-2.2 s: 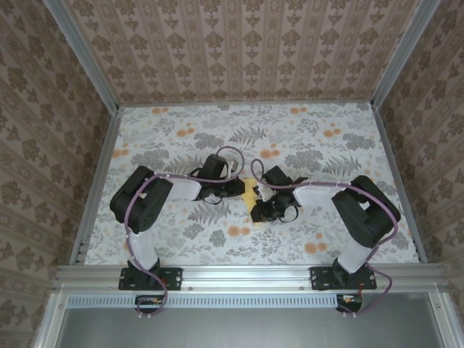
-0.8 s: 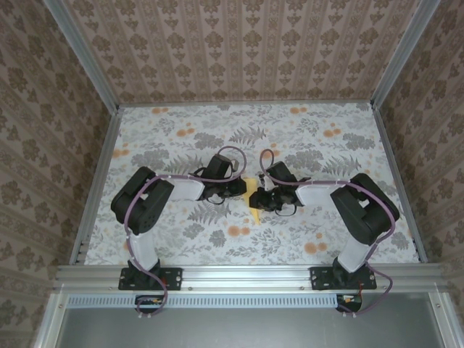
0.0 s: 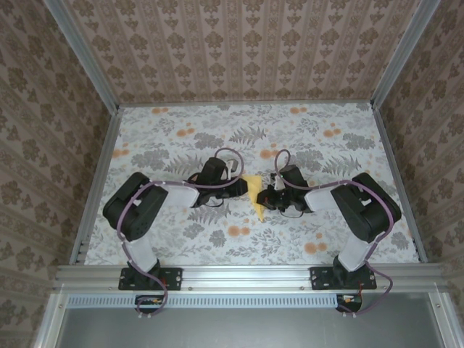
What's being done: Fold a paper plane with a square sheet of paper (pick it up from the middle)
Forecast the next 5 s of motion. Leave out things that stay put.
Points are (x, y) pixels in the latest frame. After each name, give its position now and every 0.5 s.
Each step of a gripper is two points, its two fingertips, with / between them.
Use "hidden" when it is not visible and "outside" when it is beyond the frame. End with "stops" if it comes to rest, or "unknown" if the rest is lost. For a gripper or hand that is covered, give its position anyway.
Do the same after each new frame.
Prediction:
robot's right gripper: (255, 202)/(255, 202) (256, 202)/(256, 202) (255, 203)/(257, 204) (258, 210)/(258, 210) (260, 214)/(261, 215) (261, 216)/(264, 218) (255, 205)/(256, 206) (253, 210)/(255, 210) (256, 216)/(257, 216) (262, 222)/(264, 222) (253, 208)/(255, 208)

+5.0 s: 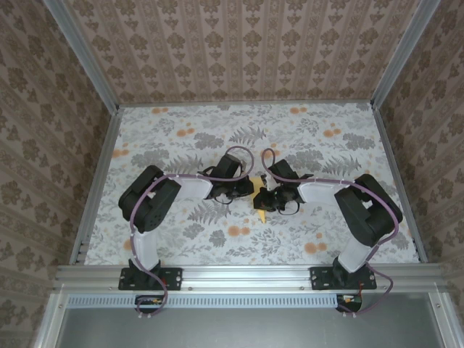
robot's left gripper: (250, 191)/(251, 191) (245, 191)/(247, 191) (247, 188)/(249, 188) (247, 189)/(250, 188) (247, 188)/(250, 188) (241, 183)/(244, 182) (233, 173)/(236, 172) (227, 174)/(240, 173) (244, 187)/(263, 187) (249, 195)/(262, 194) (250, 194)/(250, 194)
robot's right gripper: (253, 208)/(255, 209) (255, 210)/(256, 211) (255, 211)/(256, 211) (254, 210)/(256, 210) (255, 205)/(256, 206) (255, 206)/(257, 207) (255, 205)/(256, 206) (261, 185)/(272, 189) (290, 187)/(304, 194) stops

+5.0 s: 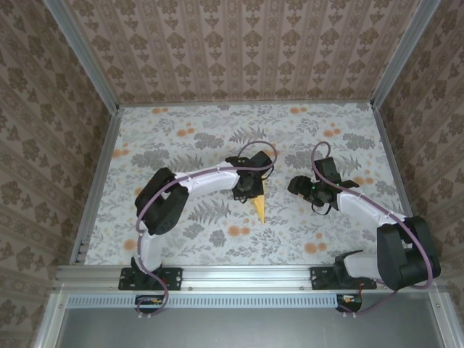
yellow folded paper: (257, 194) (256, 184) (257, 188) stops
robot's left gripper: (250, 194)/(250, 194) (249, 184)/(249, 184) (248, 188)/(249, 188) stops
robot's right gripper: (291, 188)/(305, 196) (278, 185)/(288, 190) (263, 195)/(272, 198) (256, 195)/(262, 197) (255, 197)/(263, 199) (256, 200)/(262, 202) (254, 204)/(261, 206) (253, 208)/(259, 210) (253, 205)/(258, 206) (254, 203)/(259, 203) (254, 209)/(260, 209)

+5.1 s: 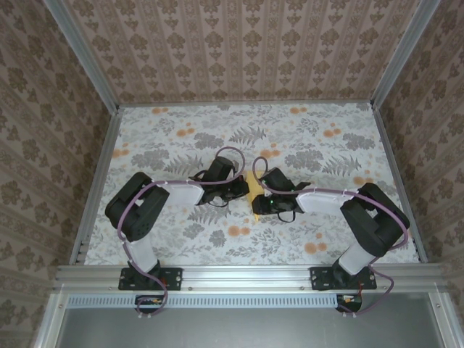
robot's right gripper: (255, 209)/(261, 208) (261, 201)/(268, 200) (267, 199)/(275, 199) (256, 198)/(264, 198) (256, 200)/(260, 200) (261, 201)/(262, 201) (261, 203)/(264, 203) (254, 199)/(255, 199) (257, 205)/(257, 205) stops

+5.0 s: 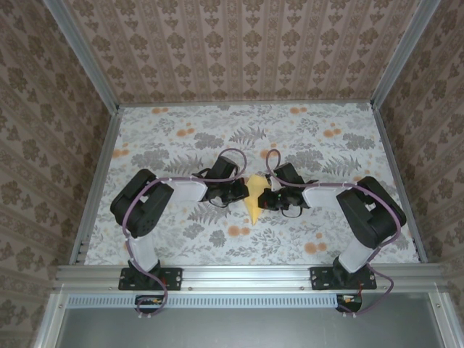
robot's left gripper: (247, 195)/(247, 195) (247, 196)/(247, 196) (247, 195)/(247, 195) (240, 189)/(249, 188) (256, 192)/(269, 196) (253, 191)/(266, 196) (254, 190)/(267, 195) (255, 190)/(263, 194) (252, 185)/(253, 185) (245, 186)/(246, 186) (247, 188)/(247, 188)
robot's right gripper: (258, 206)/(258, 206) (257, 207)/(257, 207) (258, 208)/(260, 209) (273, 186)/(286, 191) (302, 181)/(315, 192) (304, 183)/(317, 194) (303, 184)/(315, 195) (303, 184)/(315, 196) (302, 184)/(315, 196) (270, 191)/(281, 197) (255, 195)/(261, 197)

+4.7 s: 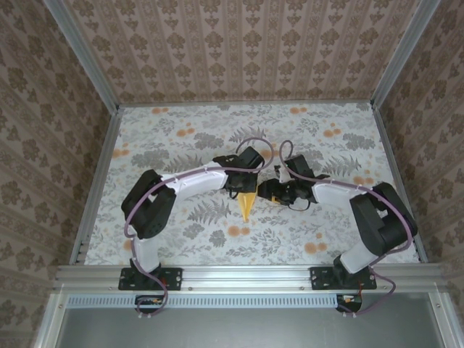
yellow folded paper: (247, 191) (248, 192) (248, 192) (248, 192) (248, 192) (246, 188) (240, 179) (234, 170) (231, 165) stops
robot's left gripper: (246, 186)/(246, 186) (245, 189)/(245, 189) (239, 187)/(244, 187) (239, 196)/(253, 198) (241, 200)/(251, 202) (244, 199)/(250, 199) (246, 199)/(251, 200) (240, 190)/(240, 190) (226, 165)/(227, 165) (229, 171)/(230, 171) (229, 173)/(233, 173)
robot's right gripper: (258, 195)/(268, 199) (256, 196)/(259, 197) (257, 195)/(257, 195) (256, 193)/(257, 193) (257, 194)/(257, 195) (257, 194)/(258, 194) (257, 194)/(258, 194) (268, 178)/(279, 185) (280, 182)/(295, 190) stops

